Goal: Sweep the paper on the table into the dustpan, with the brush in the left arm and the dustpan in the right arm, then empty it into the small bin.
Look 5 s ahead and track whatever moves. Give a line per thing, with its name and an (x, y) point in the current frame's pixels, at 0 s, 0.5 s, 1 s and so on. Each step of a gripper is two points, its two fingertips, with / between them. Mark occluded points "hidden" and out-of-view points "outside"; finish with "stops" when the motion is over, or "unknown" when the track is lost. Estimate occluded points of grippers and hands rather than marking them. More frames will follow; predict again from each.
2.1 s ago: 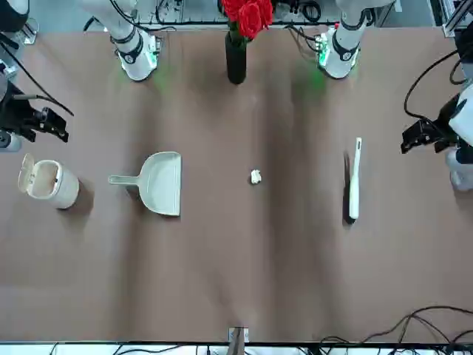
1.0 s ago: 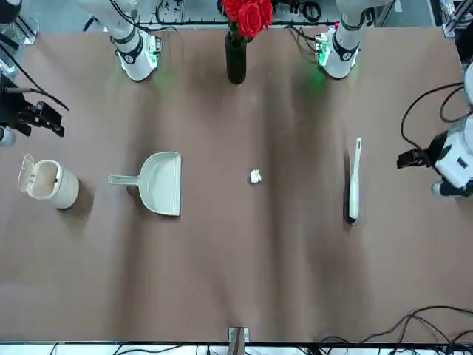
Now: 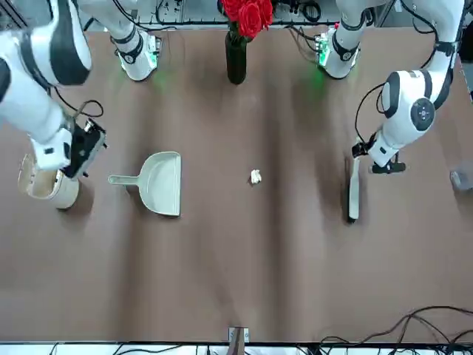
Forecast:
pale green dustpan: (155, 183) (155, 183) (155, 183) (155, 183) (155, 183) (155, 184) (155, 190) (163, 188) (180, 187) (198, 187) (211, 186)
pale hand brush with black bristles: (354, 183) (354, 183) (354, 183) (354, 183) (354, 183) (355, 184) (358, 187) (348, 191) (321, 184) (290, 173) (267, 168)
left gripper: (87, 176)/(106, 146) (96, 192)/(112, 160) (120, 190)/(128, 170) (126, 190)/(130, 171) (128, 188)/(131, 175) (130, 185)/(131, 178) (130, 188)/(131, 181) (137, 185)/(139, 178) (155, 184)/(157, 177) (176, 183)/(178, 176) (190, 182)/(192, 175)
right gripper: (353, 156)/(362, 153) (350, 158)/(362, 157) (350, 159)/(361, 158) (352, 158)/(361, 158) (353, 158)/(360, 158) (353, 158)/(359, 158) (354, 160)/(360, 160) (345, 162)/(352, 162) (318, 157)/(325, 157) (287, 150)/(294, 150) (263, 146)/(270, 146)

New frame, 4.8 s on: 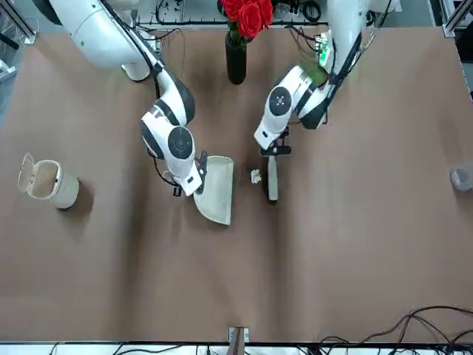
pale green dustpan: (209, 187) (213, 185) (214, 185) (214, 185) (214, 186) (213, 191) (212, 196) (213, 195) (196, 200) (180, 205) (138, 210)
pale hand brush with black bristles: (272, 167) (258, 168) (249, 167) (239, 165) (239, 170) (268, 183) (297, 195) (358, 210) (364, 202) (369, 193) (368, 192)
crumpled white paper: (256, 177) (250, 176) (241, 173) (230, 168) (222, 169) (221, 177) (220, 185) (221, 181) (207, 185) (192, 189) (154, 195)
left gripper: (188, 183)/(190, 176) (193, 181)/(194, 174) (195, 180)/(197, 174) (195, 180)/(197, 174) (195, 181)/(196, 175) (192, 185)/(193, 178) (189, 189)/(191, 182) (189, 189)/(191, 183) (170, 190)/(172, 183) (151, 191)/(154, 184) (112, 184)/(118, 178)
right gripper: (268, 146)/(275, 146) (255, 147)/(261, 147) (245, 146)/(252, 146) (236, 143)/(242, 143) (235, 147)/(242, 147) (263, 159)/(270, 159) (291, 170)/(297, 170) (352, 181)/(358, 181) (358, 174)/(365, 174) (365, 166)/(372, 166) (365, 165)/(371, 165)

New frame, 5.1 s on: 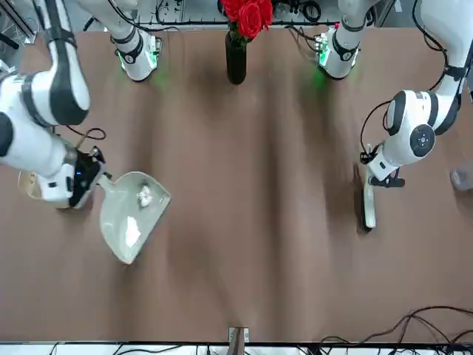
pale green dustpan: (129, 211) (101, 221) (73, 223) (59, 223) (44, 219) (49, 199) (46, 199) (41, 201) (41, 200) (42, 195) (52, 189)
crumpled white paper: (145, 196) (118, 212) (93, 221) (78, 229) (62, 230) (63, 216) (58, 217) (51, 219) (47, 221) (41, 213) (46, 203)
left gripper: (103, 182)/(110, 176) (83, 183)/(92, 177) (59, 180)/(69, 175) (54, 175)/(64, 173) (51, 168)/(61, 167) (64, 153)/(73, 153) (63, 156)/(72, 155) (61, 158)/(70, 158) (64, 163)/(73, 163) (69, 159)/(77, 160) (78, 155)/(84, 158)
right gripper: (364, 165)/(371, 165) (361, 166)/(368, 166) (360, 169)/(371, 167) (364, 175)/(369, 168) (383, 177)/(382, 166) (400, 158)/(400, 149) (401, 143)/(401, 134) (399, 136)/(398, 127) (396, 129)/(395, 120) (394, 135)/(393, 126) (391, 135)/(390, 126)

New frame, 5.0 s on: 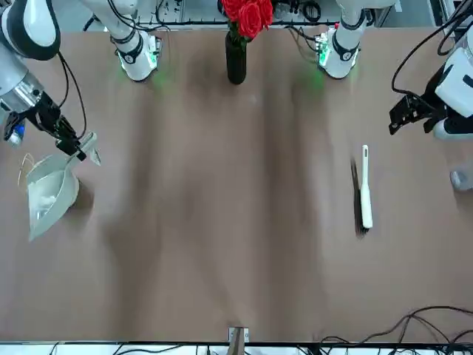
pale green dustpan: (52, 189) (57, 179) (55, 175) (55, 174) (55, 175) (52, 176) (47, 175) (42, 174) (36, 173) (34, 174) (47, 180)
crumpled white paper: (46, 203) (49, 188) (47, 172) (51, 162) (52, 162) (51, 165) hidden hidden hidden hidden hidden
left gripper: (78, 155)/(84, 158) (78, 146)/(85, 149) (75, 142)/(81, 145) (74, 141)/(81, 145) (72, 143)/(78, 146) (65, 144)/(70, 147) (56, 140)/(62, 145) (47, 138)/(53, 142) (38, 137)/(43, 141) (34, 137)/(39, 142) (47, 143)/(53, 147)

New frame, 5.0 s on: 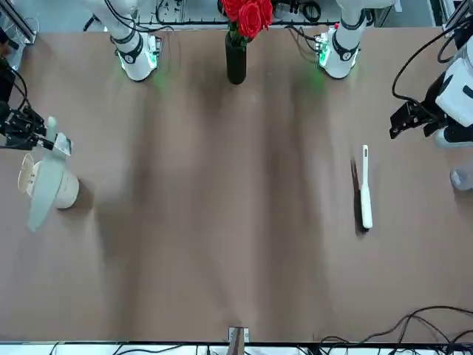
pale green dustpan: (47, 180) (58, 186) (78, 200) (105, 206) (145, 200) (170, 186) (181, 179) (175, 179) (163, 182) (160, 186) (160, 187)
left gripper: (47, 143)/(53, 147) (64, 146)/(71, 149) (89, 149)/(98, 152) (101, 153)/(112, 151) (120, 162)/(129, 156) (141, 169)/(146, 162) (155, 172)/(158, 165) (150, 178)/(152, 172) (137, 182)/(139, 176) (135, 185)/(136, 177) (135, 191)/(137, 175)

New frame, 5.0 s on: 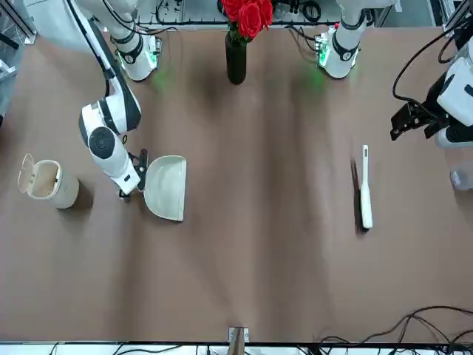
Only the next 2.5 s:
left gripper: (135, 191)/(137, 175) (128, 196)/(134, 172) (89, 192)/(106, 155) (74, 174)/(86, 147) (59, 155)/(66, 139) (47, 141)/(50, 132)
right gripper: (392, 141)/(391, 132) (391, 140)/(390, 131) (386, 138)/(384, 129) (384, 137)/(383, 128) (382, 136)/(381, 127) (381, 135)/(380, 126)

